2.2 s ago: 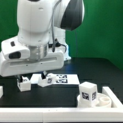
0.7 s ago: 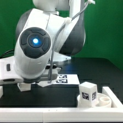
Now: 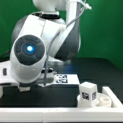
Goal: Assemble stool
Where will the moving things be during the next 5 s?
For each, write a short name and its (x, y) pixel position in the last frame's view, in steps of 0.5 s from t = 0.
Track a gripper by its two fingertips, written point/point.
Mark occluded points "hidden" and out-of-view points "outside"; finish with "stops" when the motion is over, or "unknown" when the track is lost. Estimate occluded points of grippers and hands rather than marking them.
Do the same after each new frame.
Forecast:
white stool leg: (24, 83) (28, 76) (32, 68) (45, 64) (63, 63) (75, 64) (83, 68) (98, 73) (99, 75) (100, 77) (103, 81)
gripper: (14, 85)/(30, 84) (22, 77)/(32, 76) (20, 72)/(31, 71) (49, 58)/(60, 58) (47, 59)/(58, 60) (70, 57)/(81, 57) (69, 61)/(80, 62) (93, 68)/(104, 68) (95, 71)/(106, 71) (95, 74)/(106, 73) (98, 77)/(109, 76)

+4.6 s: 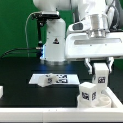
white stool leg: (100, 78) (104, 82) (107, 86) (107, 87) (107, 87) (107, 88) (108, 88) (109, 89) stops
gripper: (95, 74)/(106, 73) (98, 77)/(110, 77) (102, 82)/(114, 82) (102, 82)/(113, 81) (99, 83)/(116, 82) (96, 83)/(118, 82) (102, 82)/outside (102, 81)/outside (100, 79)/(122, 79) (101, 79)/(122, 76) (103, 81)/(117, 76)

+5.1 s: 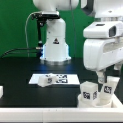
white stool leg: (109, 89) (109, 89) (109, 90) (108, 90) (106, 90) (106, 90) (106, 91) (105, 91) (104, 91) stops
white stool leg: (89, 94) (89, 94) (90, 94) (90, 93) (90, 93) (89, 93) (88, 94) (87, 94) (87, 94) stops
gripper: (104, 82)/(116, 76) (108, 86)/(116, 80) (108, 85)/(116, 82) (105, 84)/(116, 83) (101, 83)/(113, 84) (101, 82)/(110, 85) (102, 82)/(106, 86) (102, 81)/(107, 87) (99, 75)/(117, 80) (97, 76)/(121, 77) (96, 79)/(119, 76)

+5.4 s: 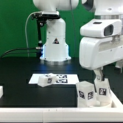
white stool leg: (103, 91) (103, 91) (103, 91) (104, 91) (106, 91) (107, 91) (109, 91) (111, 93) (110, 93) (107, 92) (107, 92)
white stool leg: (86, 94) (86, 94) (86, 94) (86, 94) (86, 94) (86, 94) (86, 92) (88, 91) (87, 92) (83, 93) (82, 93)
gripper: (103, 80)/(117, 74) (103, 83)/(108, 76) (105, 91)/(110, 84) (104, 89)/(110, 86) (101, 88)/(113, 87) (101, 87)/(113, 88) (104, 87)/(113, 90) (107, 86)/(113, 90) (111, 86)/(111, 91) (111, 79)/(121, 86) (107, 80)/outside

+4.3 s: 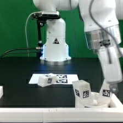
white stool leg: (107, 92) (107, 92) (107, 93) (107, 93) (107, 93) (107, 93) (107, 93) (106, 93) (106, 94) (103, 94) (93, 95)
white stool leg: (83, 93) (82, 93) (82, 93) (82, 93) (82, 93) (82, 93) (82, 93) (80, 92) (81, 89) (82, 87) (86, 86)
round white stool seat: (92, 102) (92, 102) (92, 102) (92, 102) (92, 102) (92, 102) (92, 102) (92, 102) (94, 101) (94, 101) (95, 102)
gripper: (111, 83)/(114, 91) (109, 80)/outside (103, 76)/outside (99, 79)/(122, 77) (104, 81)/(119, 74) (107, 85)/(113, 78) (107, 93)/(108, 85) (106, 92)/(108, 88) (101, 91)/(111, 89) (96, 91)/(108, 90) (88, 90)/(100, 93)

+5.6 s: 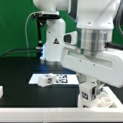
gripper: (84, 89)/(94, 93) (78, 80)/(97, 86) (74, 75)/(95, 80) (55, 72)/(77, 74) (51, 75)/(72, 76) (40, 73)/(57, 75) (34, 73)/(48, 76) (34, 73)/(47, 76) (38, 76)/(49, 79) (36, 77)/(46, 81) (37, 78)/(47, 82)

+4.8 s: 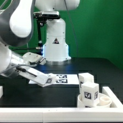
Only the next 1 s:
gripper: (35, 77)/(45, 82) (41, 78)/(50, 83) (43, 79)/(48, 81)

